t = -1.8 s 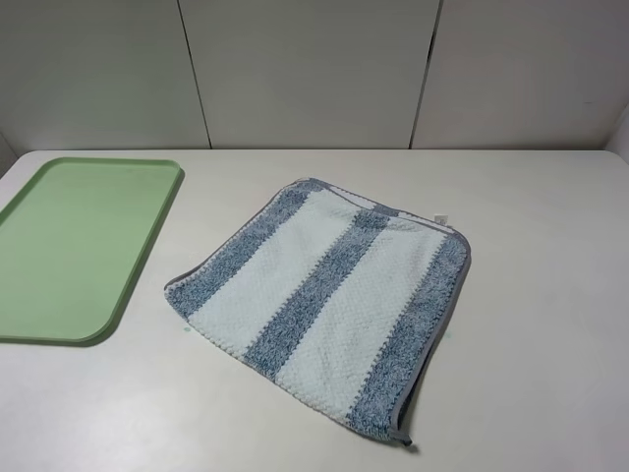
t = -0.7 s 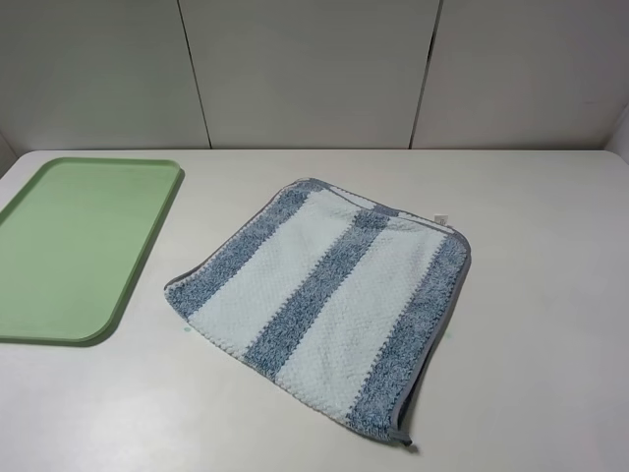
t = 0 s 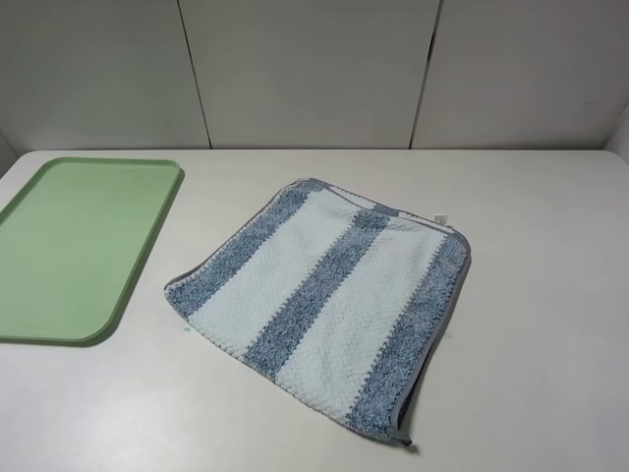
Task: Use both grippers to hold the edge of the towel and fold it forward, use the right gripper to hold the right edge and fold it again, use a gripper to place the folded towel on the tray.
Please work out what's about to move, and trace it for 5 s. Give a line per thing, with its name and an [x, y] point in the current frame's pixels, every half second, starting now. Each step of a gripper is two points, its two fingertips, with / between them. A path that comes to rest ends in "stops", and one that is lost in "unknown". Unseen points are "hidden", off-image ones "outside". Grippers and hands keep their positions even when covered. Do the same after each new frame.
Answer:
left gripper: outside outside outside [138, 344]/[171, 258] [160, 330]/[187, 252] [196, 309]/[213, 244] [209, 301]/[223, 241] [196, 308]/[218, 243] [172, 319]/[198, 255] [164, 334]/[198, 269] [164, 345]/[202, 279]
right gripper: outside outside outside [522, 366]/[554, 262] [495, 378]/[522, 277] [453, 398]/[471, 301] [421, 411]/[437, 313] [416, 415]/[433, 318] [404, 427]/[422, 332] [384, 454]/[406, 356] [364, 468]/[393, 371]

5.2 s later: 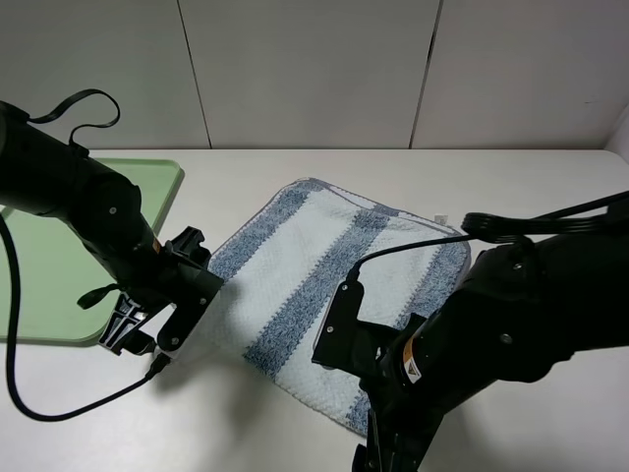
blue and white striped towel: [326, 297] [326, 297] [325, 298] [322, 302] [319, 305] [313, 309] [305, 315] [297, 319] [293, 302] [297, 296] [312, 291]
left gripper: [165, 347]/[205, 283] [165, 347]/[205, 283] [169, 342]/[204, 286] [181, 320]/[196, 298] [185, 312]/[190, 304] [170, 311]/[175, 303] [146, 312]/[151, 304] [124, 314]/[128, 307] [110, 296]/[115, 289] [154, 276]/[159, 268] [194, 246]/[199, 238]
right gripper: [355, 466]/[388, 374] [348, 465]/[384, 376] [348, 447]/[375, 386] [351, 429]/[364, 403] [354, 421]/[360, 410] [362, 419]/[368, 408] [377, 418]/[382, 407] [392, 413]/[396, 402] [394, 364]/[398, 353] [400, 316]/[404, 306] [420, 279]/[424, 269]

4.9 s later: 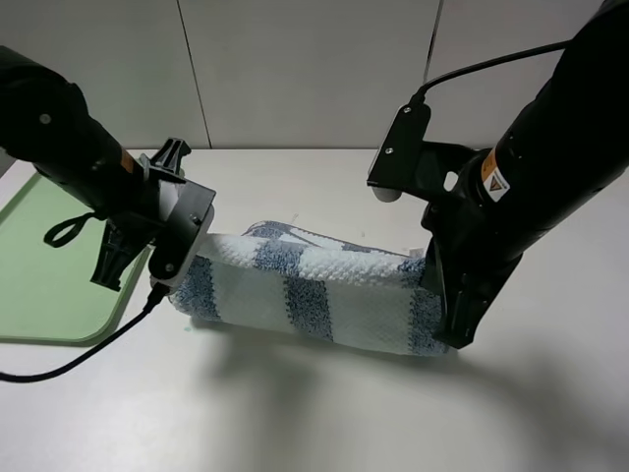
blue and white striped towel: [311, 292] [317, 285] stops
left gripper: [190, 249]/[195, 241] [219, 229]/[224, 221] [228, 229]/[235, 208] [237, 229]/[247, 195] [242, 229]/[251, 182] [206, 209]/[191, 148] [170, 188]/[132, 114] [92, 190]/[53, 112] [24, 205]/[0, 133] outside outside
right gripper: [421, 280]/[425, 270] [418, 273]/[422, 262] [415, 285]/[420, 256] [411, 297]/[419, 249] [409, 303]/[419, 243] [405, 302]/[417, 242] [401, 301]/[416, 241] [394, 300]/[413, 240] [382, 297]/[407, 238] [371, 294]/[399, 235] [359, 289]/[392, 230]

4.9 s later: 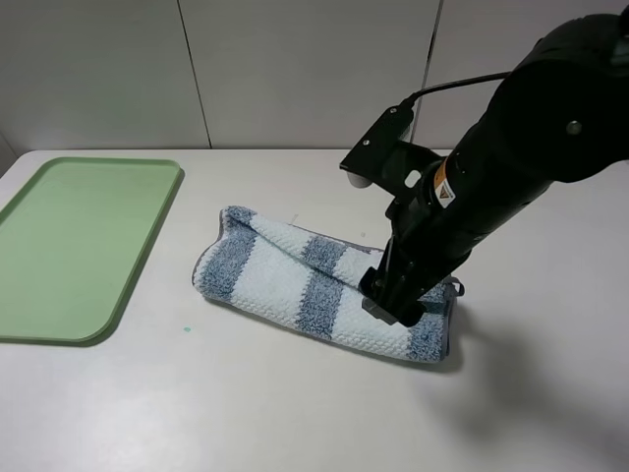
right gripper: [364, 292]/[395, 232] [347, 279]/[384, 223] [352, 265]/[393, 218] [365, 254]/[409, 214] [385, 277]/[428, 235] [391, 295]/[435, 257] [416, 271]/[469, 254] [423, 236]/[498, 225] [391, 256]/[473, 269] [399, 290]/[478, 303] [395, 303]/[470, 317]

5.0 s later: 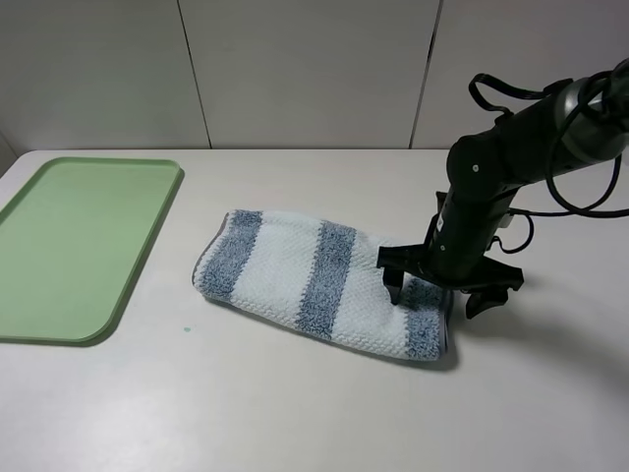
blue and white striped towel: [328, 282] [327, 282] [335, 282] [366, 280] [417, 277] [479, 275] [482, 279] [454, 282] [435, 280] [425, 279] [424, 279]
right gripper: [395, 304]/[469, 318] [393, 304]/[461, 316] [412, 296]/[424, 298] [445, 282]/[457, 284] [495, 268]/[508, 269] [553, 252]/[566, 253] [536, 249]/[549, 249] [482, 250]/[495, 250] [451, 243]/[464, 243] [428, 240]/[441, 240] [411, 243]/[441, 241]

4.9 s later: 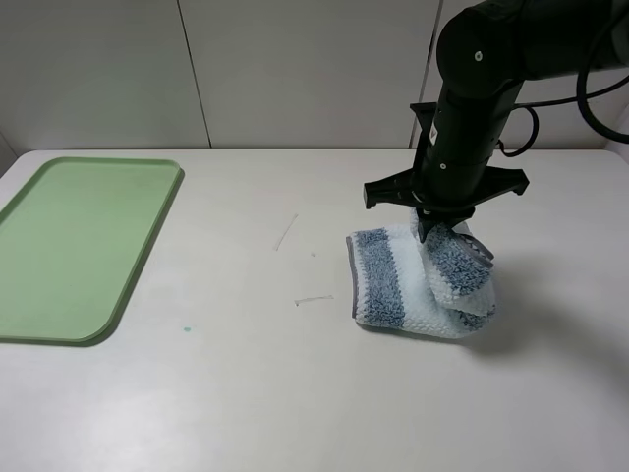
right gripper: [422, 242]/[434, 242] [380, 245]/[460, 238] [396, 219]/[482, 212] [448, 242]/[511, 218] [513, 290]/[541, 241] outside outside outside outside outside outside

